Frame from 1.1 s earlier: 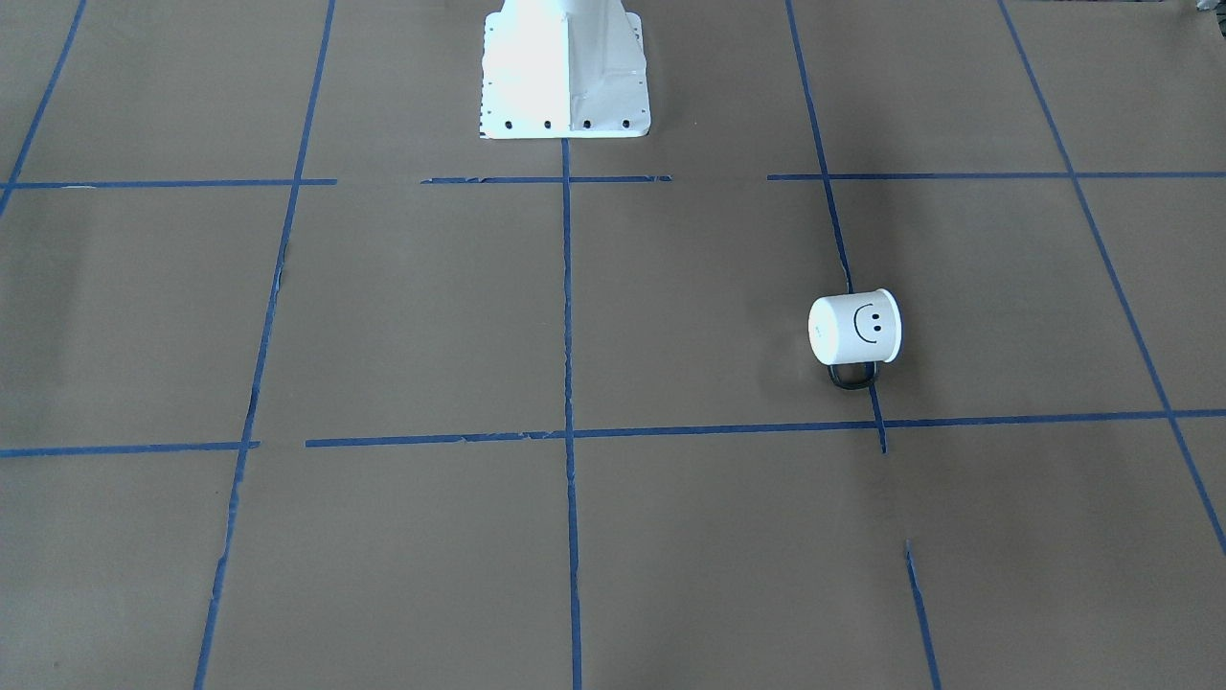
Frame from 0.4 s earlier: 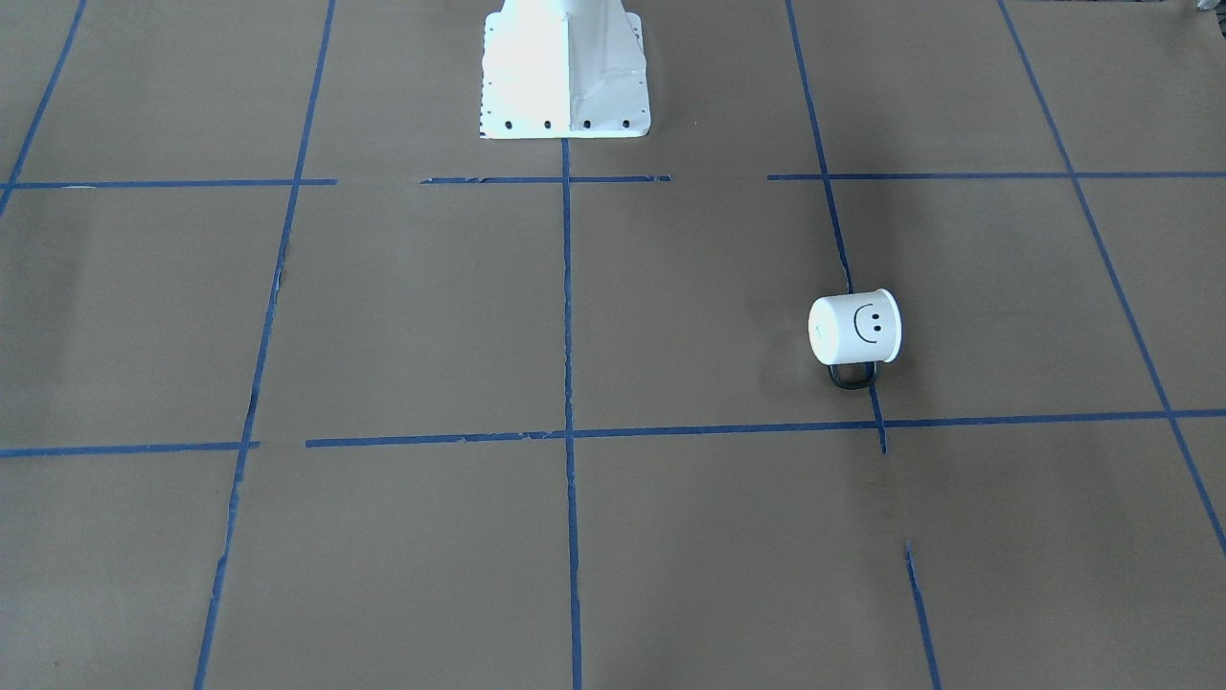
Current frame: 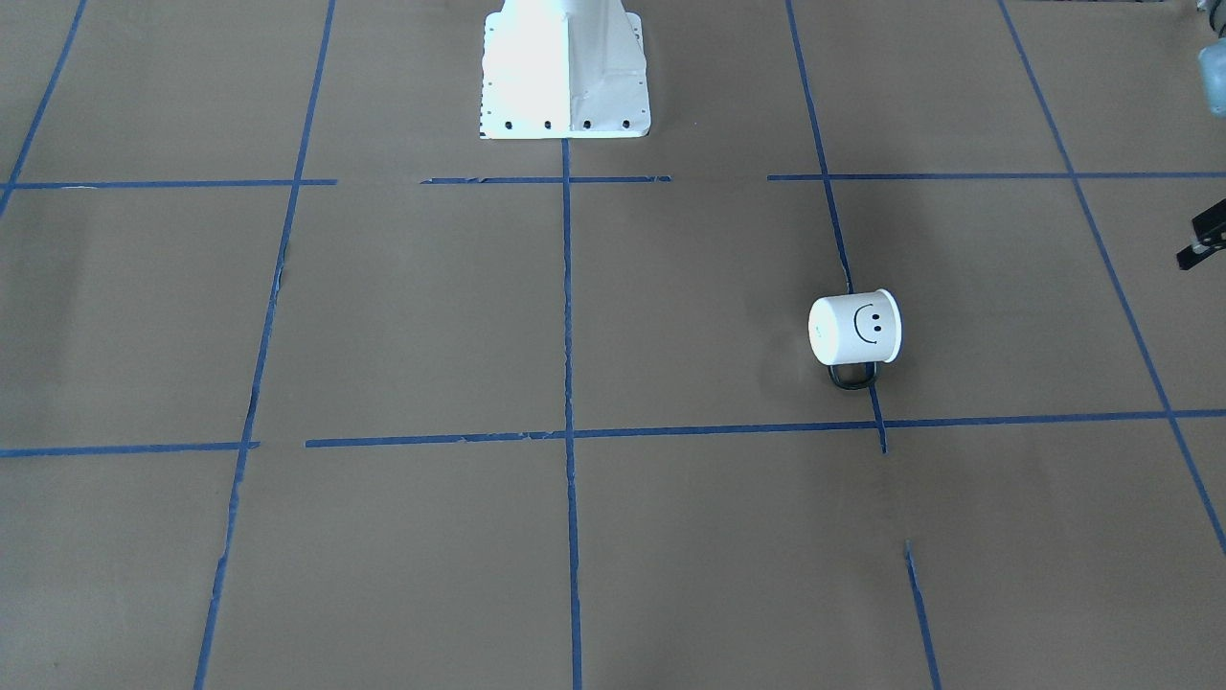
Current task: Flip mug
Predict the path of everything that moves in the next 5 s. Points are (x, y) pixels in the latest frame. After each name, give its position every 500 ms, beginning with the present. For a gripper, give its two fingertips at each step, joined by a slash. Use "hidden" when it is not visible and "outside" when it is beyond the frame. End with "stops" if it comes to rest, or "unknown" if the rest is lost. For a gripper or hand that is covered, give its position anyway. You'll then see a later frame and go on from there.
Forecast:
white smiley mug with black handle: (854, 330) (854, 330) (854, 329) (853, 329) (853, 328) (840, 339) (823, 353) (777, 359) (685, 352) (644, 342) (616, 331)
robot's left gripper: outside/(1182, 265) (1084, 321)/(1022, 310) (963, 317)/(918, 300) (903, 312)/(875, 285) (854, 314)/(839, 284) (824, 318)/(821, 307) (826, 345)/(826, 343) (735, 350)/(734, 349) (625, 343)/(622, 343) (565, 319)/(562, 320) (558, 334)/(555, 335)

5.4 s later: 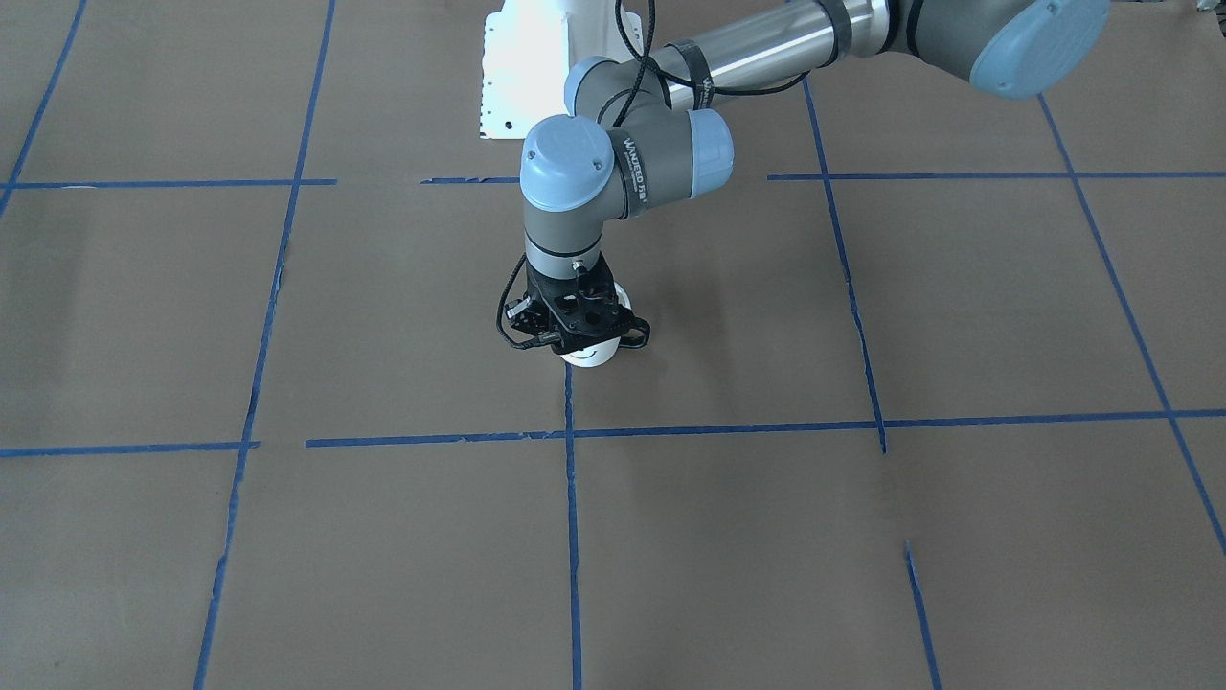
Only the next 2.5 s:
robot's left gripper: (572, 323)/(540, 332) (687, 294)/(612, 297) (1006, 328)/(921, 311) outside/(1218, 278) outside outside

